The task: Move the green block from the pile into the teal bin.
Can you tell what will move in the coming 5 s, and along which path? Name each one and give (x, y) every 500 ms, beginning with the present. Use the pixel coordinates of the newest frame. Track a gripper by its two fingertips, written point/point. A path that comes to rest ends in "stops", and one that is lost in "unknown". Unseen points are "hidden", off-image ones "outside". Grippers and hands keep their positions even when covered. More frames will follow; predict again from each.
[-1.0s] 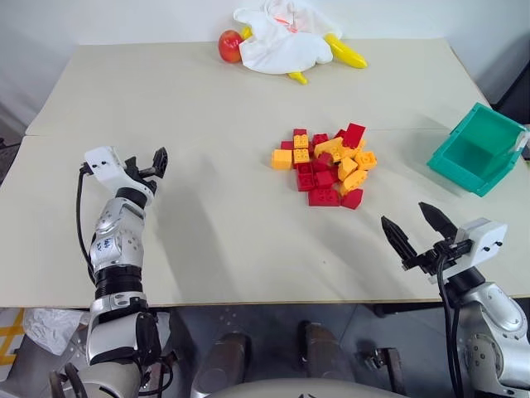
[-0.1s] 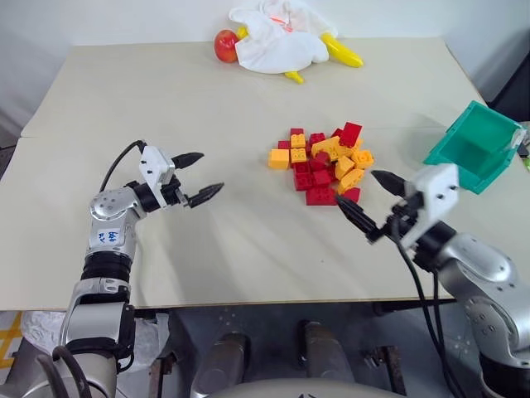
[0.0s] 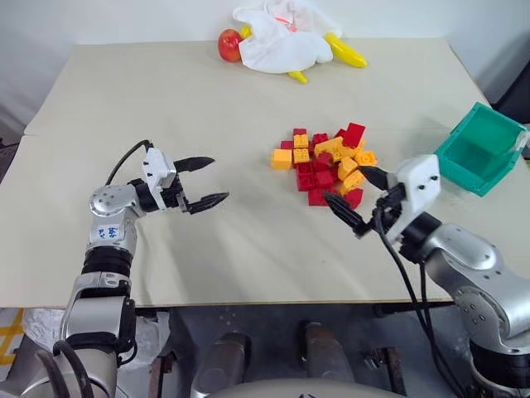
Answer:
green block: hidden hidden hidden (328, 148) hidden (340, 152) (345, 152) (344, 153) (337, 150) (319, 148) (374, 137)
orange cube block: (282, 159) (275, 157) (265, 157) (262, 157) (261, 156) (268, 155) (275, 156) (273, 156) (267, 156) (263, 155) (272, 155)
small orange block: (365, 160) (359, 157) (349, 153) hidden (398, 172) hidden (416, 178) hidden hidden hidden (411, 176)
square orange block: (347, 168) hidden hidden hidden hidden hidden (397, 187) (395, 187) (386, 184) (383, 182) (395, 185)
long orange block: (351, 149) (345, 146) (336, 143) hidden (378, 154) (386, 159) (392, 161) (391, 161) hidden hidden (388, 159)
rectangular orange block: (353, 181) hidden hidden (340, 184) hidden (352, 188) (357, 189) (355, 189) (349, 187) (345, 186) (356, 187)
long orange block: (329, 147) (324, 145) hidden (308, 142) hidden (322, 144) (326, 145) (325, 145) (318, 143) (308, 139) (320, 142)
rectangular red block: (354, 135) (347, 132) (337, 134) (342, 155) (344, 157) (353, 159) (359, 161) (359, 161) (351, 159) (340, 161) (353, 163)
long red block: (324, 197) hidden (309, 194) (308, 193) (309, 194) (316, 195) (322, 196) (321, 196) (316, 195) (311, 197) (321, 201)
small red block: (352, 198) hidden hidden (340, 202) (341, 202) (349, 204) (355, 205) (354, 206) (348, 203) (344, 202) (354, 205)
left gripper: (215, 160)/(229, 194) (218, 149)/(226, 187) (219, 148)/(229, 185) (216, 144)/(227, 182) (218, 145)/(229, 182) (221, 149)/(232, 187) (224, 152)/(235, 190) (229, 153)/(240, 189) (227, 158)/(239, 196) (225, 158)/(238, 195) (262, 158)/(272, 196)
right gripper: (322, 192)/(357, 167) (281, 168)/(311, 151) (290, 156)/(309, 142) (321, 162)/(328, 141) (287, 170)/(296, 153) (329, 175)/(339, 159) (401, 206)/(429, 181) (354, 180)/(386, 158) (321, 157)/(340, 138) (306, 153)/(321, 135) (356, 147)/(378, 129)

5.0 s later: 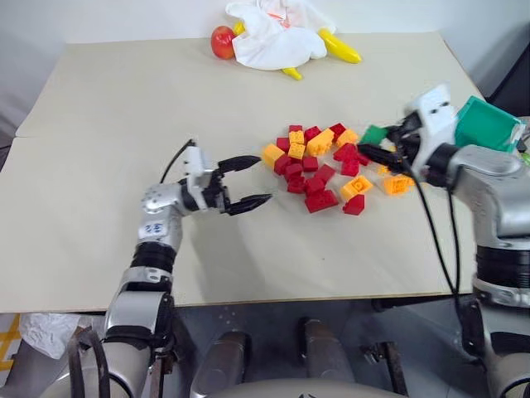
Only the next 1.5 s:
green block: (374, 137) (485, 111) (472, 130) (460, 149)
left gripper: (262, 158)/(272, 196) (300, 147)/(313, 183) (271, 158)/(285, 190) (242, 170)/(257, 197)
right gripper: (356, 147)/(378, 129) (465, 121)/(487, 109) (414, 163)/(439, 142) (364, 206)/(391, 176)

